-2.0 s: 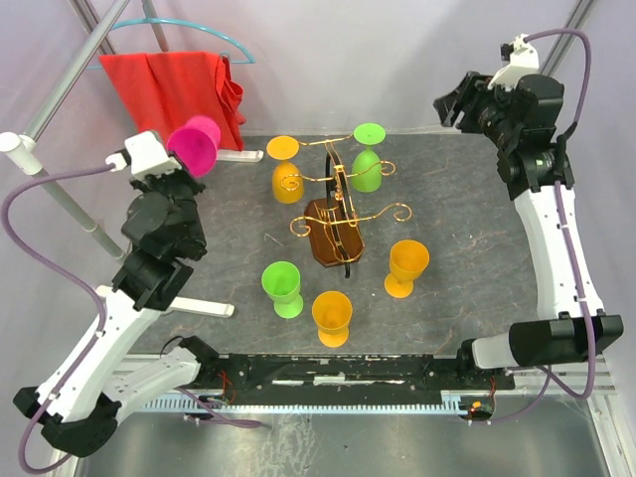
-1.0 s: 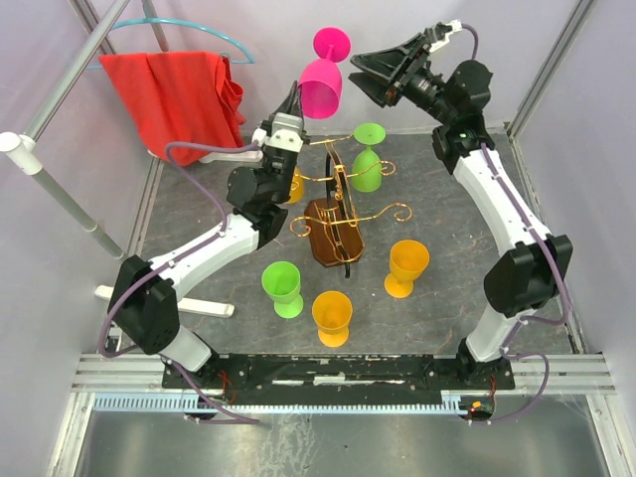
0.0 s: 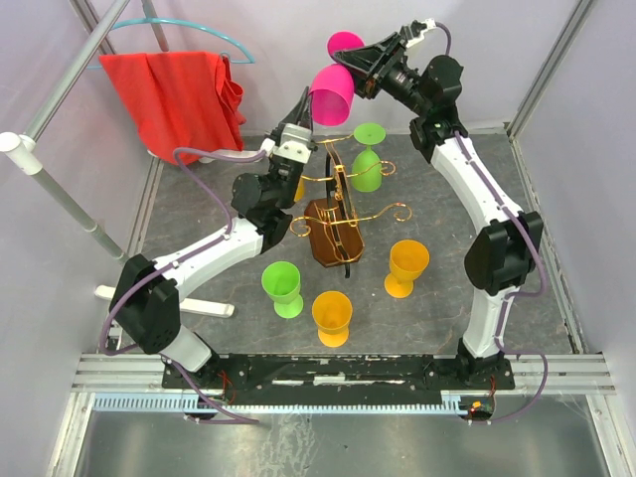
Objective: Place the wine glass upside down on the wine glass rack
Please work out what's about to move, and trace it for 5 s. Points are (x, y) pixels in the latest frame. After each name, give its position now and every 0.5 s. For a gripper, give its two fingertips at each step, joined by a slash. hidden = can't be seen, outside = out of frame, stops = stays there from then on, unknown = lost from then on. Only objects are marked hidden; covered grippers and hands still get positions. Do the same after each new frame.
pink wine glass: (334, 87) (337, 83) (336, 85) (362, 83) (408, 111) (434, 167) (425, 189) (412, 195) (396, 200) (383, 198) (379, 192)
robot's left gripper: (312, 88)/(312, 88) (316, 89)/(316, 89) (319, 92)/(320, 93) (305, 116)/(344, 132) (261, 125)/(305, 135) (249, 124)/(292, 129) (248, 122)/(292, 126) (247, 122)/(290, 127) (249, 124)/(292, 129) stops
robot's right gripper: (334, 55)/(333, 66) (336, 52)/(335, 56) (336, 51)/(335, 54) (340, 57)/(341, 59) (418, 61)/(420, 61) (433, 161)/(435, 161) (418, 160)/(420, 159) (405, 173)/(407, 171) (385, 183)/(387, 181) (380, 182)/(381, 180) (377, 176)/(378, 174)

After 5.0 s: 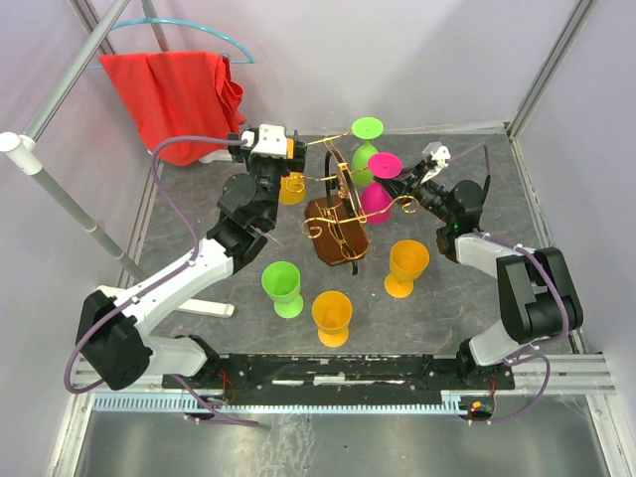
pink wine glass: (379, 192) (376, 189) (384, 184) (389, 182) (386, 184) stops
robot's left gripper: (253, 126)/(295, 130) (253, 124)/(295, 129) (254, 124)/(296, 129) (254, 124)/(296, 129) (254, 125)/(296, 130) (254, 125)/(296, 130) (250, 127)/(292, 133) (241, 125)/(284, 135) (230, 180)/(271, 190) (254, 163)/(294, 170) (272, 133)/(312, 138)
robot's right gripper: (376, 175)/(378, 174) (372, 172)/(373, 170) (379, 166)/(380, 165) (386, 166)/(388, 165) (385, 177)/(387, 175) (393, 193)/(402, 186) (419, 193)/(436, 187) (449, 147)/(481, 147) (438, 152)/(470, 153) (433, 221)/(457, 222) (427, 253)/(448, 256)

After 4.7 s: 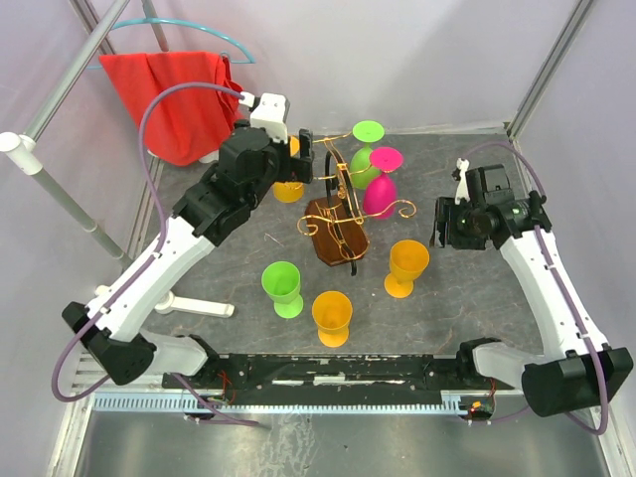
orange wine glass: (406, 267) (408, 266) (414, 252) (448, 174) (421, 93) (361, 77) (338, 88) (326, 96) (326, 100) (322, 101) (281, 107)
robot's left gripper: (271, 146)/(311, 152) (272, 132)/(312, 137) (274, 129)/(314, 132) (285, 113)/(319, 95) (299, 104)/(307, 70) (310, 98)/(310, 64) (316, 97)/(316, 70) (313, 93)/(312, 74) (310, 90)/(310, 84) (304, 84)/(304, 80) (266, 86)/(267, 85)
robot's right gripper: (431, 244)/(453, 246) (425, 254)/(442, 256) (432, 252)/(432, 252) (476, 174)/(476, 174) (444, 89)/(444, 89) (387, 76)/(387, 76) (359, 83)/(359, 83) (350, 93)/(350, 93) (352, 96)/(352, 96) (346, 106)/(353, 101) (374, 121)/(394, 108)

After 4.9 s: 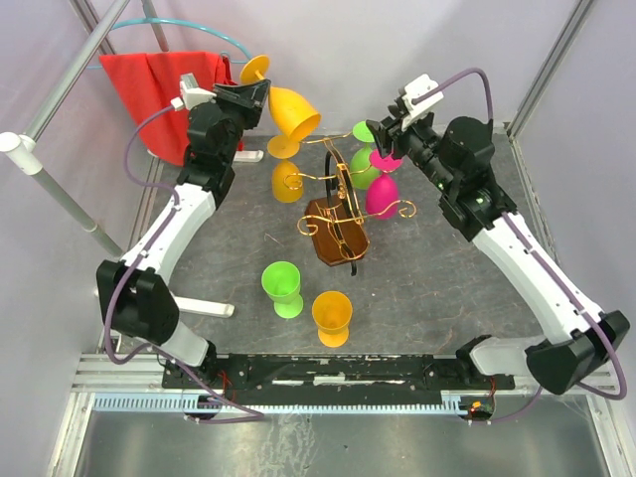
orange wine glass: (284, 102) (257, 147) (239, 186) (259, 201) (277, 208) (293, 212) (301, 209) (303, 204) (299, 206) (292, 215) (304, 209)
robot's left gripper: (268, 84)/(269, 82) (239, 99)/(241, 99) (226, 162)/(229, 162) (265, 183)/(268, 184) (281, 193)/(283, 194) (290, 191)/(293, 192) (306, 197)/(308, 198) (305, 184)/(307, 185) (287, 187)/(290, 188) (291, 192)/(293, 193) (297, 195)/(309, 200)
robot's right gripper: (369, 120)/(389, 107) (386, 133)/(406, 120) (379, 138)/(397, 126) (376, 140)/(393, 128) (375, 141)/(392, 129) (374, 142)/(391, 129) (373, 143)/(390, 130) (374, 145)/(391, 133) stops

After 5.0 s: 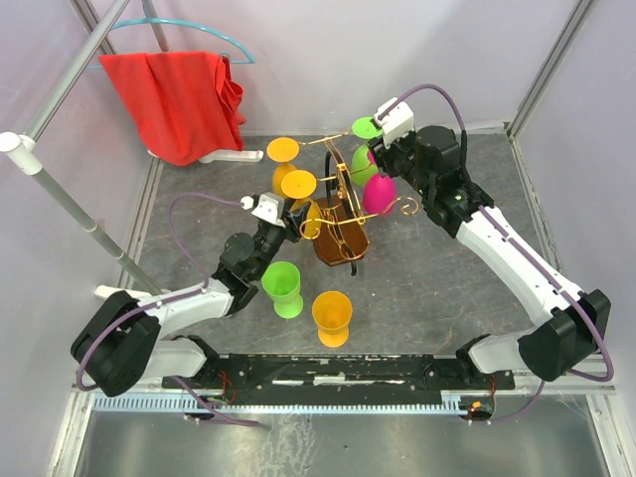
green wine glass: (283, 288) (283, 288) (283, 288) (283, 288) (283, 288) (283, 288) (283, 286) (288, 279) (263, 247) (243, 188) (263, 108)
robot's left gripper: (296, 195)/(309, 201) (270, 202)/(292, 209) (253, 211)/(280, 221) (256, 234)/(281, 247) (257, 255)/(279, 267) (261, 260)/(281, 269) (265, 263)/(273, 266) (272, 262)/(272, 262) (245, 238)/(245, 238) (216, 177)/(216, 177) (242, 105)/(242, 105)
robot's right gripper: (374, 148)/(390, 136) (373, 148)/(392, 135) (372, 142)/(397, 127) (376, 139)/(402, 126) (378, 139)/(405, 126) (380, 138)/(407, 125) (381, 136)/(409, 124) (382, 136)/(409, 123) (383, 136)/(410, 123) (384, 111)/(415, 99) (350, 115)/(375, 109)

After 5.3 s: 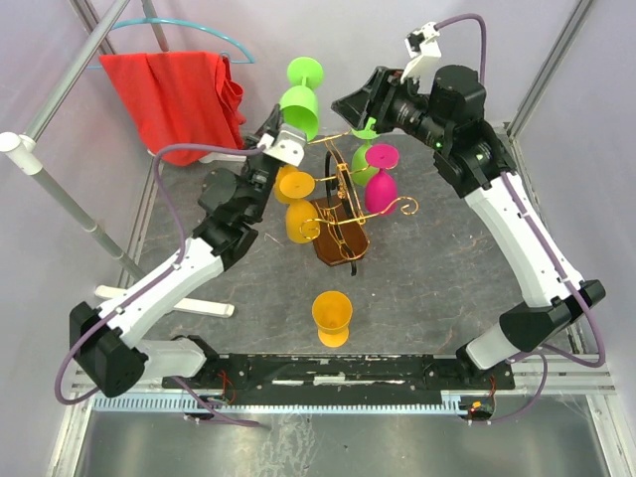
green wine glass: (300, 102) (317, 105) (328, 105) (331, 104) (334, 103) (335, 101) (351, 110) (383, 134) (425, 197) (420, 254) (416, 253)
robot's left gripper: (280, 104)/(280, 104) (298, 102)/(298, 102) (303, 108)/(303, 108) (309, 107)/(309, 107) (311, 104)/(311, 104) (313, 107)/(313, 107) (304, 123)/(322, 134) (287, 136)/(310, 149) (290, 127)/(316, 139) (294, 126)/(320, 137) (298, 127)/(323, 138)
robot's right gripper: (335, 103)/(356, 102) (349, 69)/(364, 76) (346, 66)/(356, 80) (339, 75)/(348, 88) (339, 74)/(344, 82) (342, 71)/(343, 74) (342, 76)/(343, 78) (387, 95)/(390, 95) (423, 164)/(425, 163) (412, 231)/(414, 229) (410, 228)/(411, 227)

